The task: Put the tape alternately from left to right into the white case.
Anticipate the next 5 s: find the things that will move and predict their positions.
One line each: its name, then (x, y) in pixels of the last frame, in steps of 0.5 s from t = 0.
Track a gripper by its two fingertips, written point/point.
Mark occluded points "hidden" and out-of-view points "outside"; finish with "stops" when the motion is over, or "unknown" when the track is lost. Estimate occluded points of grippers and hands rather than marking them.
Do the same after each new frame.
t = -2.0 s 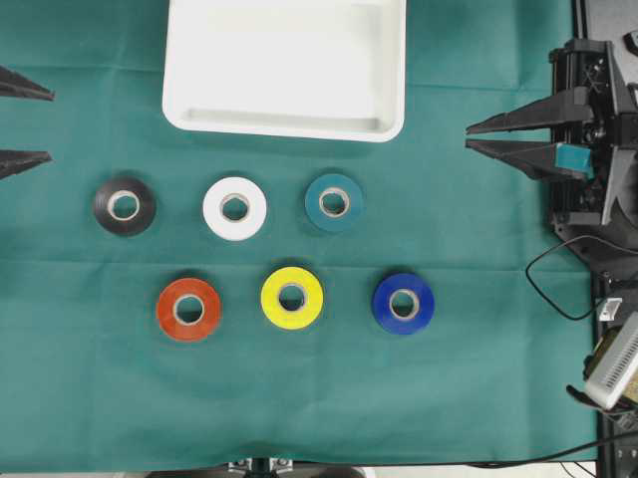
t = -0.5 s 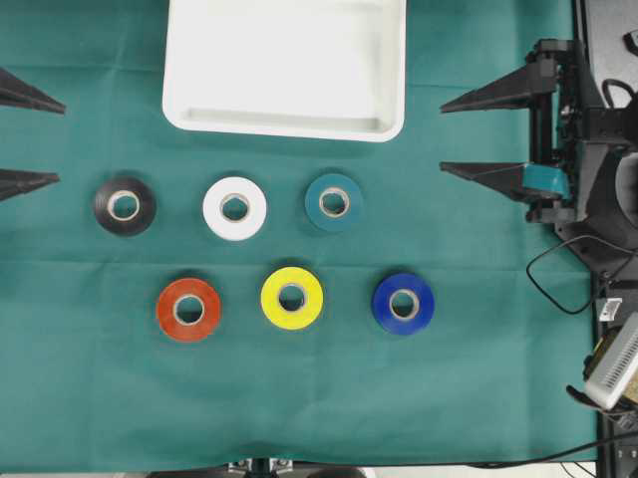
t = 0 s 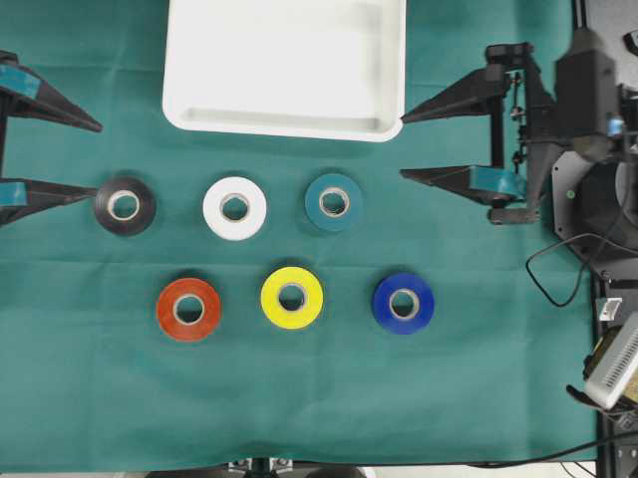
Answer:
robot's left gripper: (98, 125)/(92, 194) (114, 143)/(112, 204) (117, 144)/(116, 205) (123, 154)/(122, 212) (129, 161)/(130, 217) stops
robot's right gripper: (408, 179)/(408, 111) (378, 189)/(380, 126) (367, 193)/(370, 133) (364, 210)/(367, 152) (360, 223)/(363, 167) (345, 241)/(345, 184) (295, 248)/(295, 191) (262, 245)/(264, 189) (247, 249)/(250, 196) (234, 252)/(237, 200) (233, 243)/(235, 205)

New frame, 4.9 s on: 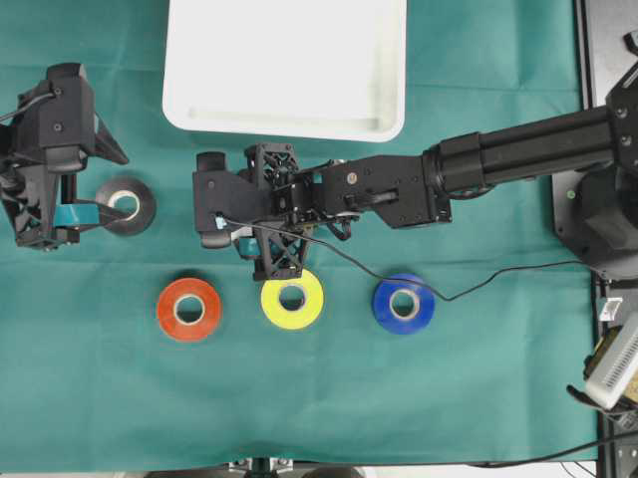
white tape roll: (234, 208) (234, 203) (235, 205) (234, 200) (251, 175) (283, 137) (314, 100) (330, 90) (341, 87) (340, 93) (340, 93)
robot's right gripper: (233, 243)/(236, 204) (233, 233)/(234, 214) (233, 235)/(234, 216) (240, 235)/(241, 214) (233, 229)/(234, 207) (265, 167)/(269, 147) (308, 122)/(314, 103) (334, 105)/(342, 87) (332, 104)/(339, 86) (327, 120)/(348, 70) (323, 124)/(343, 71)

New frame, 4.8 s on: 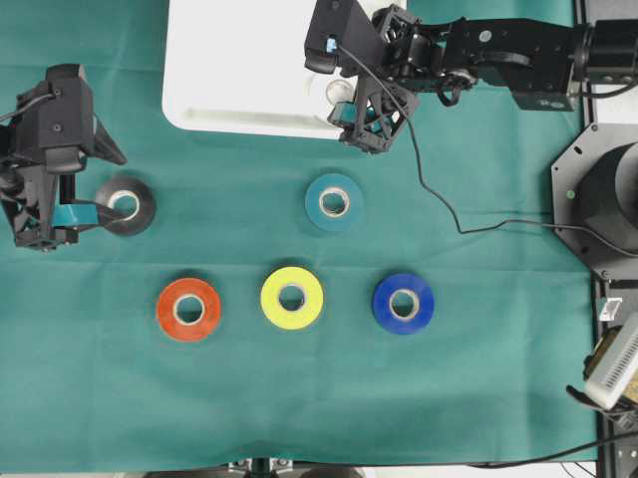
robot's left gripper: (127, 162)/(128, 218) (127, 162)/(128, 218) (127, 162)/(128, 218) (128, 163)/(128, 219) (148, 212)/(144, 268) (181, 253)/(174, 308) (190, 261)/(183, 315) (196, 262)/(190, 314) (195, 260)/(190, 311) (196, 277)/(194, 289) (196, 281)/(195, 286)
robot's right gripper: (326, 119)/(348, 69) (313, 159)/(327, 101) (316, 205)/(320, 142) (326, 206)/(329, 142) (327, 206)/(330, 143) (329, 209)/(331, 146) stops

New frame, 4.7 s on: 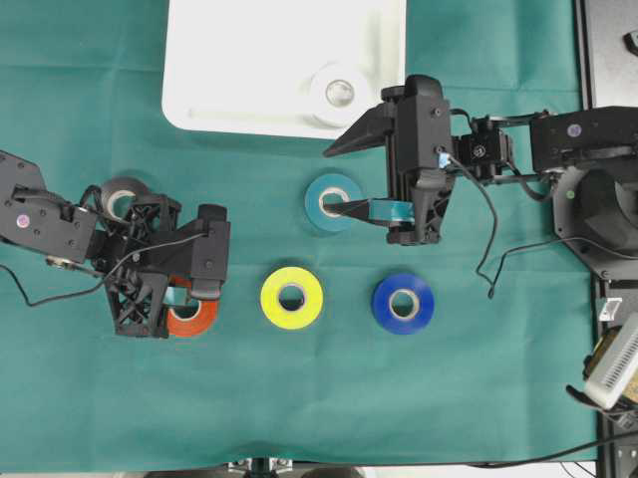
red tape roll: (185, 306) (188, 299) (191, 292) (202, 249) (234, 168) (263, 107) (277, 87) (279, 83) stops
robot's left gripper: (196, 281)/(195, 286) (199, 281)/(199, 286) (193, 285)/(192, 290) (208, 224)/(208, 229) (238, 139)/(238, 144) (271, 75)/(272, 80) (282, 59)/(282, 65) (280, 32)/(284, 91) (281, 35)/(285, 92) (270, 52)/(271, 114) (232, 147)/(220, 208)

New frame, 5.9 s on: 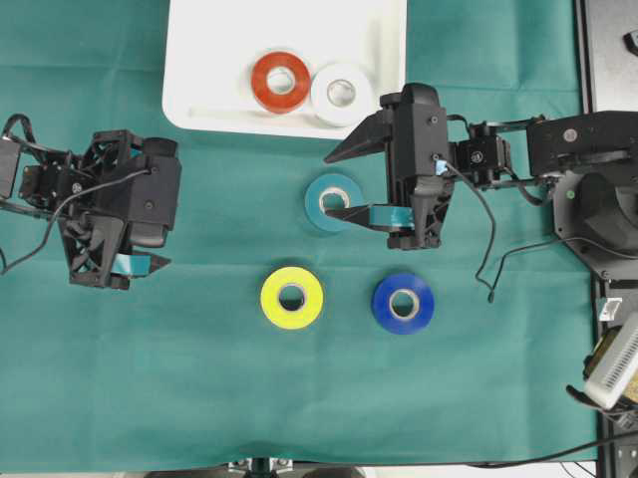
blue tape roll: (403, 304) (403, 304) (403, 304) (403, 304) (403, 304) (403, 304) (403, 304) (398, 306) (386, 311) (372, 285) (362, 228)
robot's right gripper: (331, 217)/(332, 155) (331, 217)/(332, 155) (336, 244)/(333, 181) (365, 300)/(357, 238) (399, 314)/(398, 258) (403, 311)/(405, 257) (400, 311)/(403, 258) (393, 296)/(394, 278) (385, 299)/(386, 281) (373, 290)/(374, 271) (360, 212)/(365, 195)

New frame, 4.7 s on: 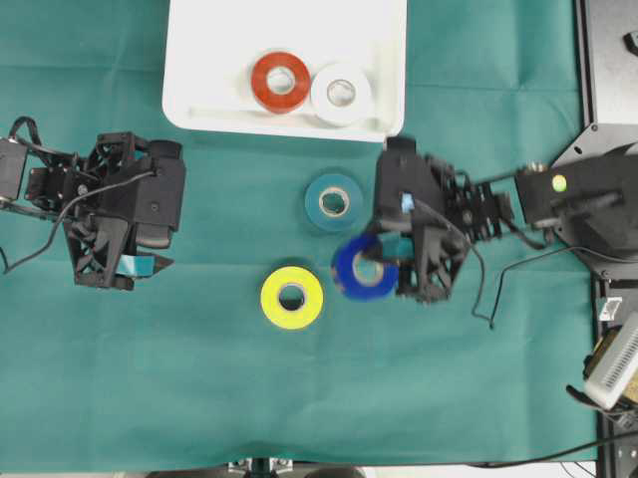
blue tape roll: (366, 268) (359, 202) (364, 149) (368, 83) (362, 53) (357, 30) (354, 33) stops
robot's right gripper: (364, 259)/(367, 241) (358, 191)/(364, 173) (365, 137)/(373, 120) (372, 61)/(383, 45) (365, 19)/(376, 4) (361, 16)/(372, 2) (355, 23)/outside (349, 30)/outside (342, 45)/(374, 1) (331, 106)/(354, 55) (330, 163)/(343, 107)

